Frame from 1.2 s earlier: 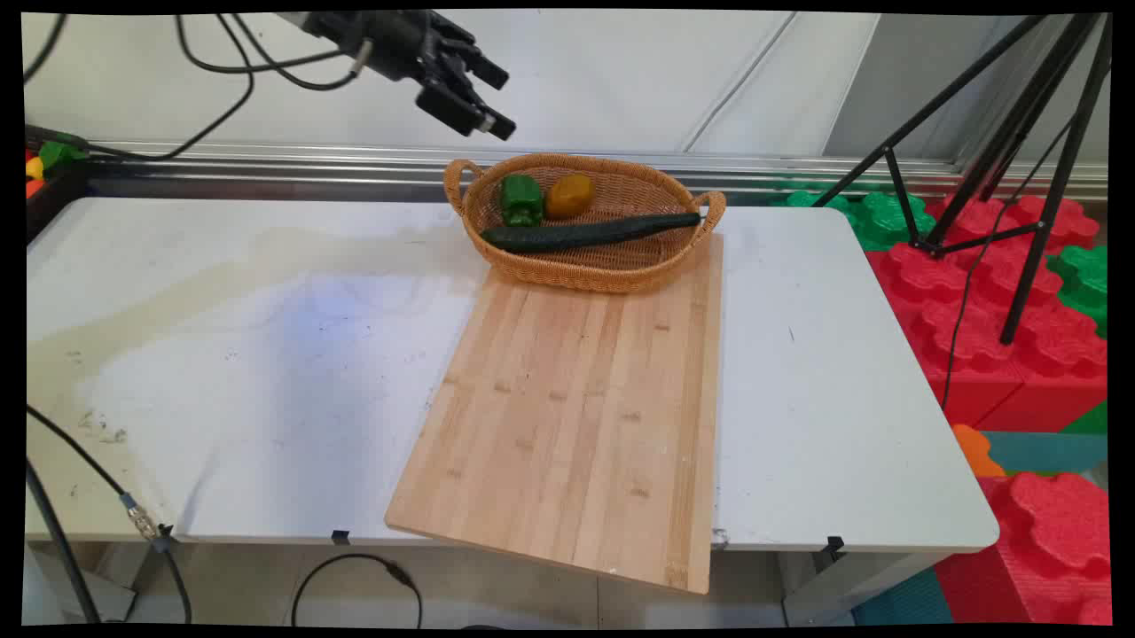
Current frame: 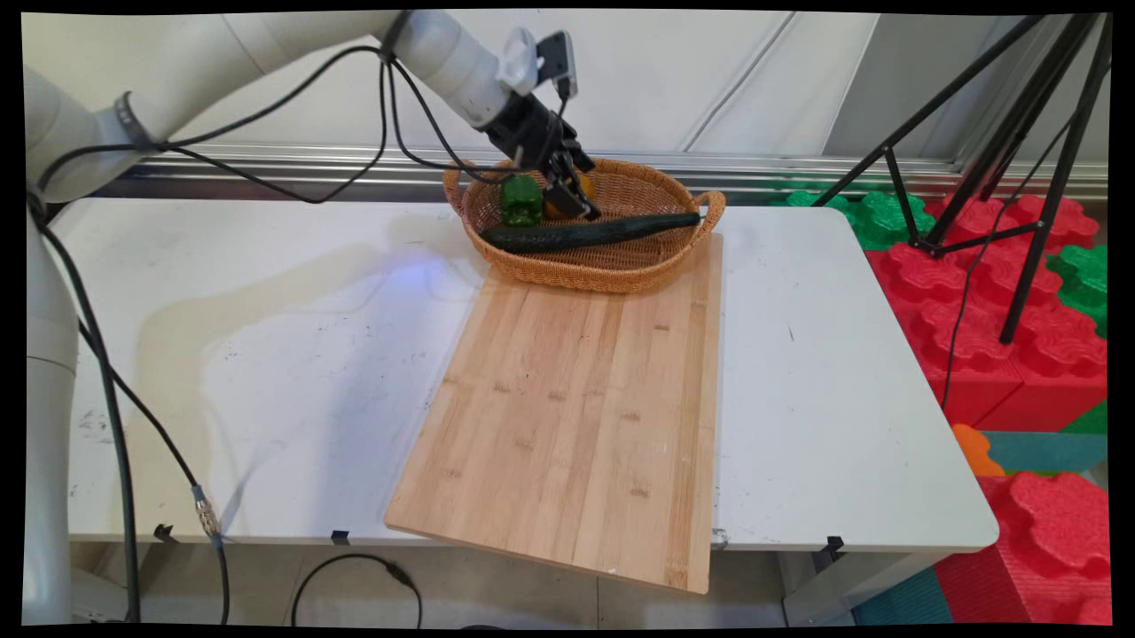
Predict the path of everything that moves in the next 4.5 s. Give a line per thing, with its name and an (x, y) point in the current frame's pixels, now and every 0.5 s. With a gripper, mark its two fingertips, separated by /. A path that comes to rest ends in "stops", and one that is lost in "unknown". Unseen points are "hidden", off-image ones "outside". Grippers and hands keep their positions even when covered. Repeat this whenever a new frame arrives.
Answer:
long dark green cucumber: (587, 234) (587, 234) (587, 234) (586, 231) (582, 217) (577, 189) (563, 175) (541, 177) (521, 219) (528, 286)
black robot gripper: (594, 216)/(591, 167) (593, 241)/(594, 195) (601, 250)/(601, 214) (604, 245)/(605, 222) (599, 230)/(599, 206) (593, 203)/(593, 178) (577, 189)/(578, 164) (553, 191)/(556, 166) (534, 236)/(539, 208) (542, 305)/(547, 276)

